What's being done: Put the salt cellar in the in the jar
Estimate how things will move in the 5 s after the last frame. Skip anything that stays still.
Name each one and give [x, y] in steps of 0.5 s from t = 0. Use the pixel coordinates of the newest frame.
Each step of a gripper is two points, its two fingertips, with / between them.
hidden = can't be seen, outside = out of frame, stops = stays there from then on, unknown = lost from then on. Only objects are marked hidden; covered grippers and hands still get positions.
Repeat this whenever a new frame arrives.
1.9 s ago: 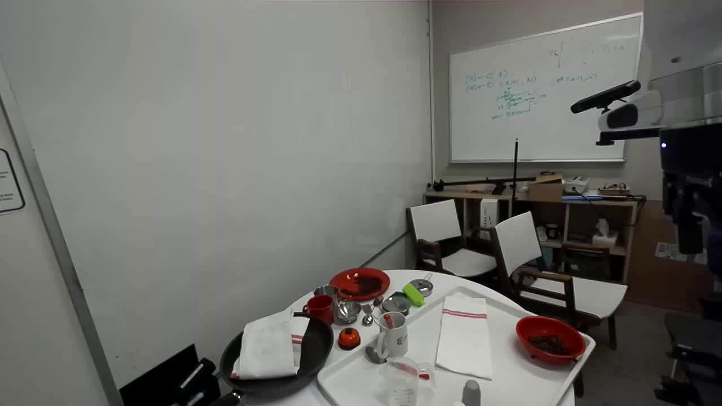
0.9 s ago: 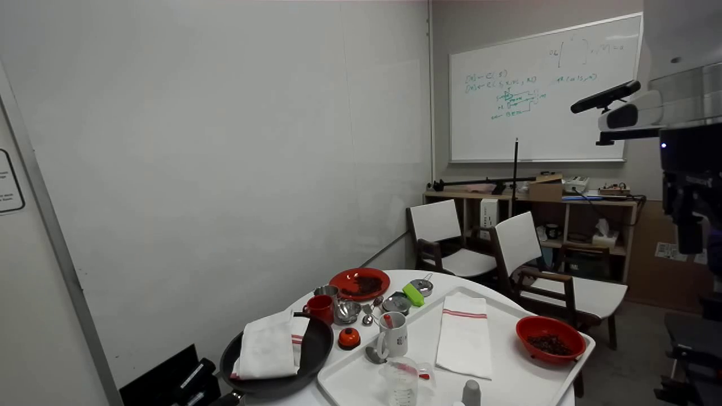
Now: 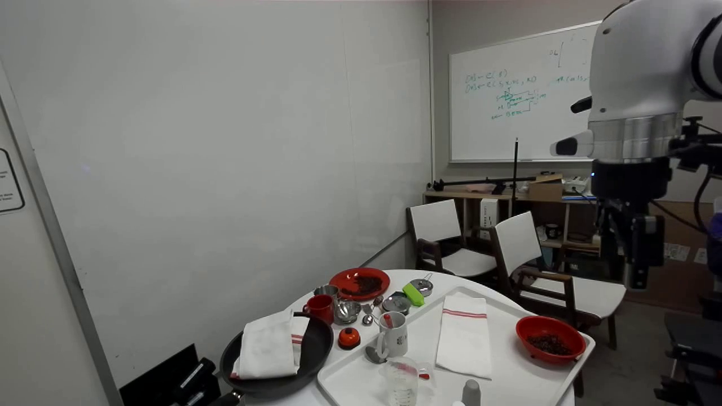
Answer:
gripper: [606, 259]/[630, 287] [570, 289]/[586, 319] [535, 305]/[544, 335] [537, 308]/[545, 339] [524, 312]/[521, 343] [523, 328]/[515, 358] [510, 352]/[504, 381] [508, 361]/[499, 391] [500, 355]/[485, 385] [492, 350]/[474, 378] [494, 358]/[477, 386]

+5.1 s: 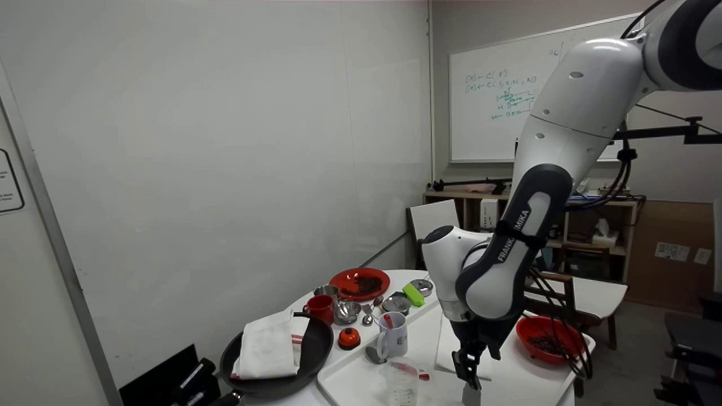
grey salt cellar: [472, 395] [472, 395] [471, 394] [469, 392] [467, 384] [465, 367] [449, 350] [429, 333] [416, 337] [403, 354] [401, 373]
gripper: [495, 359]/[477, 388] [488, 375]/[469, 405] [475, 383]/[465, 401] [473, 383]/[463, 397] [467, 372]/[457, 386] [470, 354]/[464, 370] [451, 336]/[446, 352] [427, 320]/[421, 335] [419, 322]/[413, 337] [403, 342]/[396, 359] [405, 356]/[399, 373]

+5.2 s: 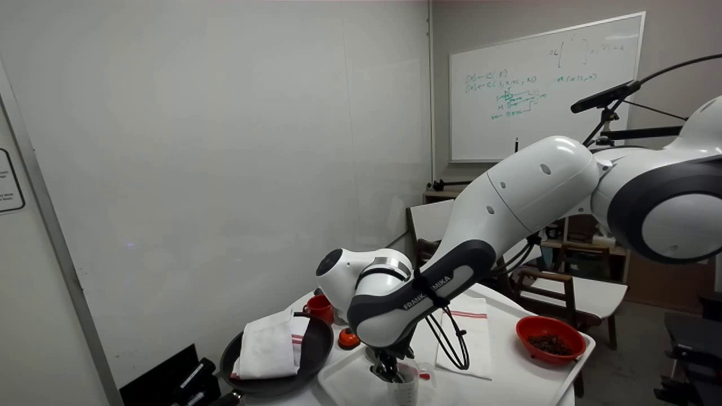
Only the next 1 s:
gripper: [411, 357]/[402, 379] [415, 348]/[402, 381] [407, 328]/[391, 359]

